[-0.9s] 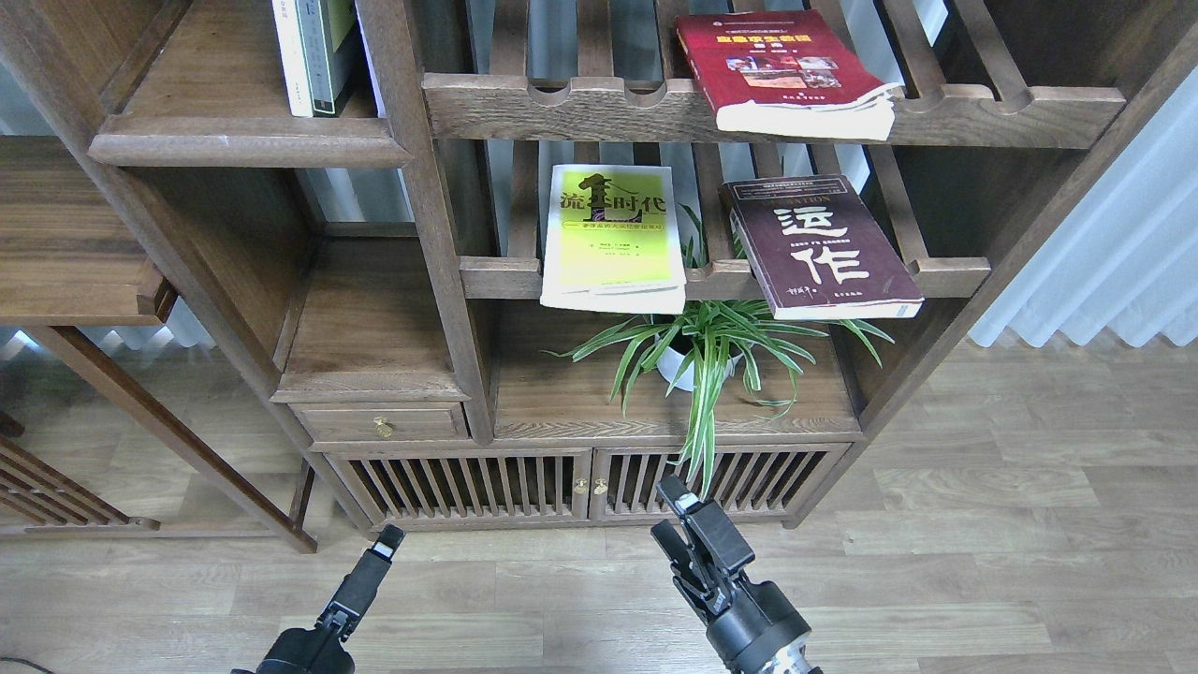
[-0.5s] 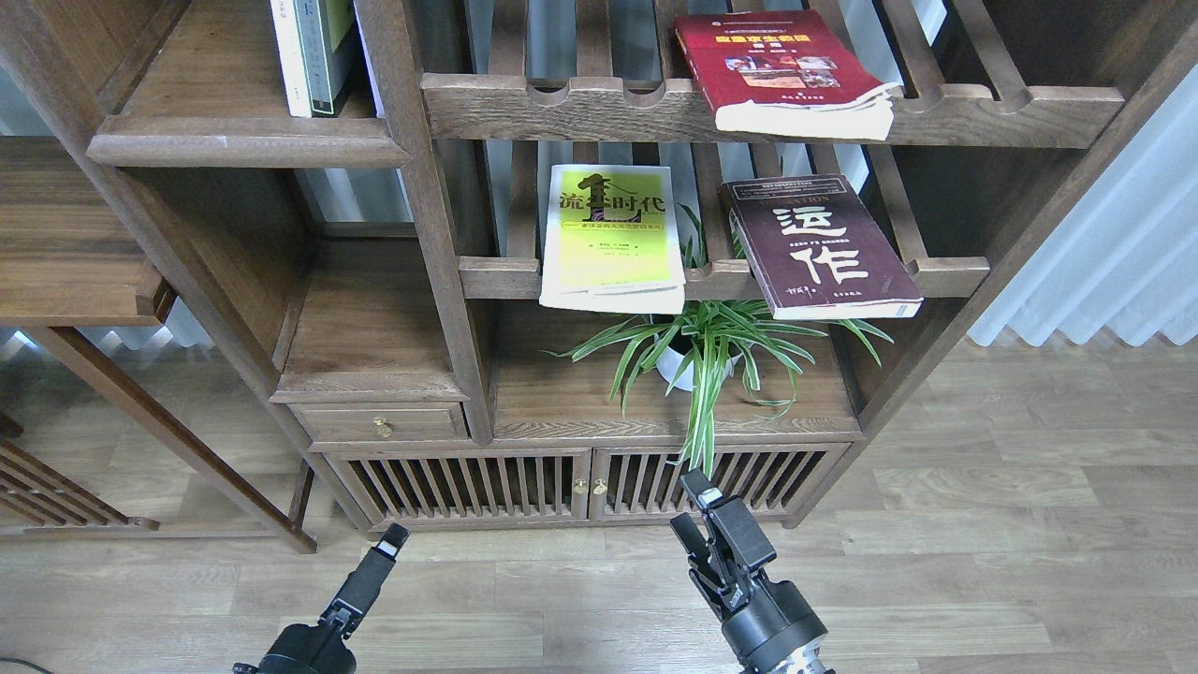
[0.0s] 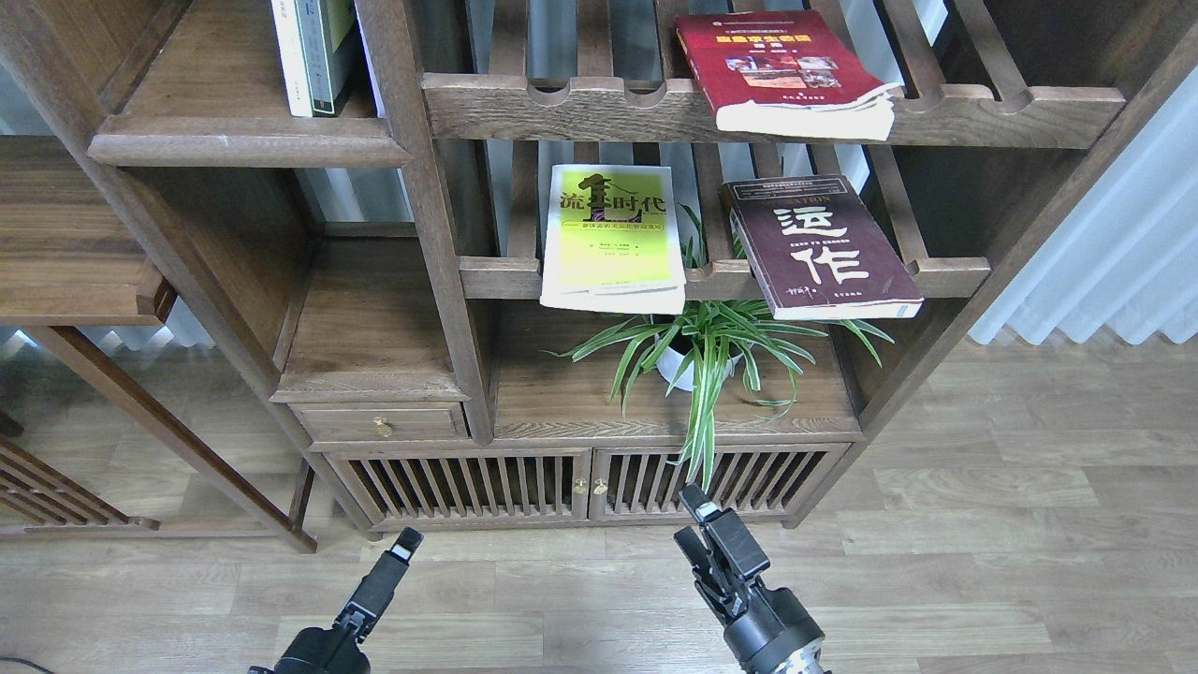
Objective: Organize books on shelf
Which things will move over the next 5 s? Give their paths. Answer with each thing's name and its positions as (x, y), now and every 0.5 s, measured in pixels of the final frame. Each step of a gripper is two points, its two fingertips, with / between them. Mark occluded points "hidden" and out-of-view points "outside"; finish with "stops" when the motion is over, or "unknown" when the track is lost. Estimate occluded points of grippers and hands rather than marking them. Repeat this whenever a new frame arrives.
dark maroon book: (820, 247) (820, 247) (820, 247) (820, 247) (820, 247) (820, 247) (820, 247) (821, 241) (857, 248) (891, 286) (844, 461)
left gripper: (412, 530)/(406, 541) (406, 522)/(401, 534) (399, 516)/(393, 528) (394, 511)/(388, 523) (395, 509)/(389, 522) (390, 512)/(385, 525) (388, 514)/(382, 528) (387, 515)/(382, 528) (388, 515)/(383, 528) (389, 515)/(384, 528) (404, 524)/(399, 535)
right gripper: (689, 489)/(681, 534) (676, 461)/(670, 504) (681, 406)/(676, 448) (705, 355)/(697, 397) (776, 308)/(757, 350) (809, 287)/(792, 335) (830, 280)/(822, 319) (831, 274)/(827, 309) (872, 297)/(867, 331) (908, 348)/(904, 382) (864, 512)/(860, 544)

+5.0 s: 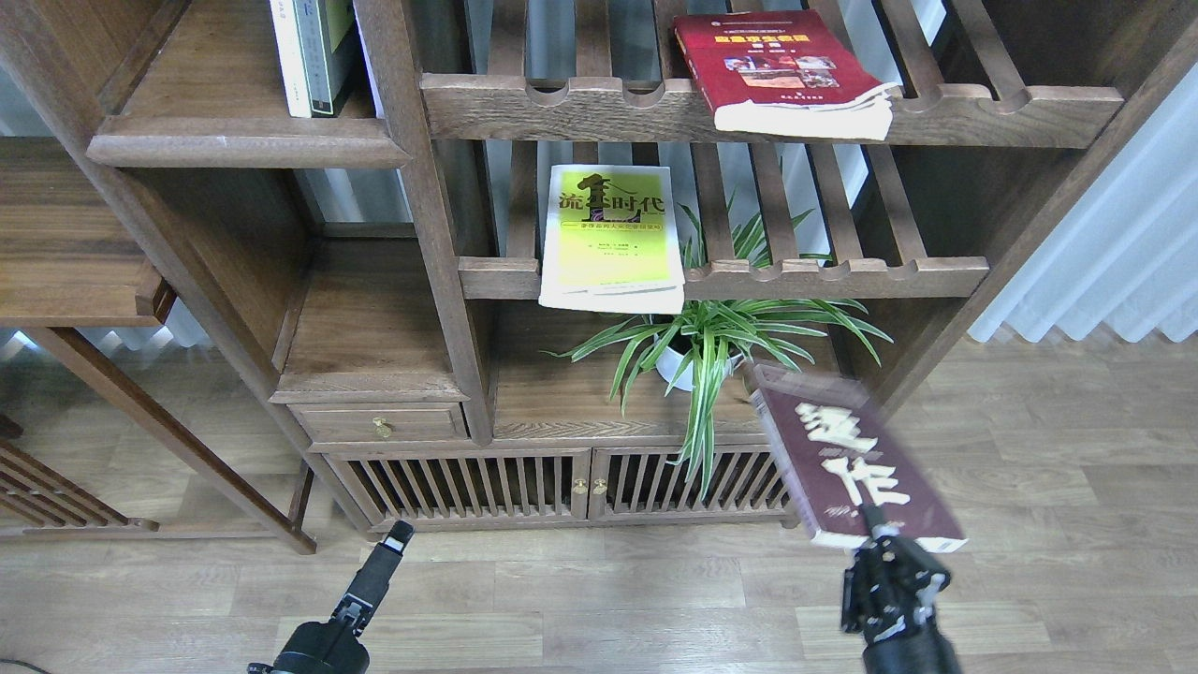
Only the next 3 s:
dark maroon book: (852, 457) (713, 522) (613, 572) (573, 580) (584, 582) (568, 604) (554, 622)
left gripper: (404, 522)/(399, 534) (404, 549)/(399, 561) (427, 596)/(420, 608) (483, 622)/(475, 635) (482, 609)/(476, 623) (491, 599)/(484, 619) (503, 599)/(498, 614)
right gripper: (870, 509)/(867, 541) (750, 562)/(749, 592) (664, 607)/(664, 634) (631, 626)/(633, 653) (636, 617)/(636, 642) (622, 639)/(622, 659) (610, 659)/(610, 672)

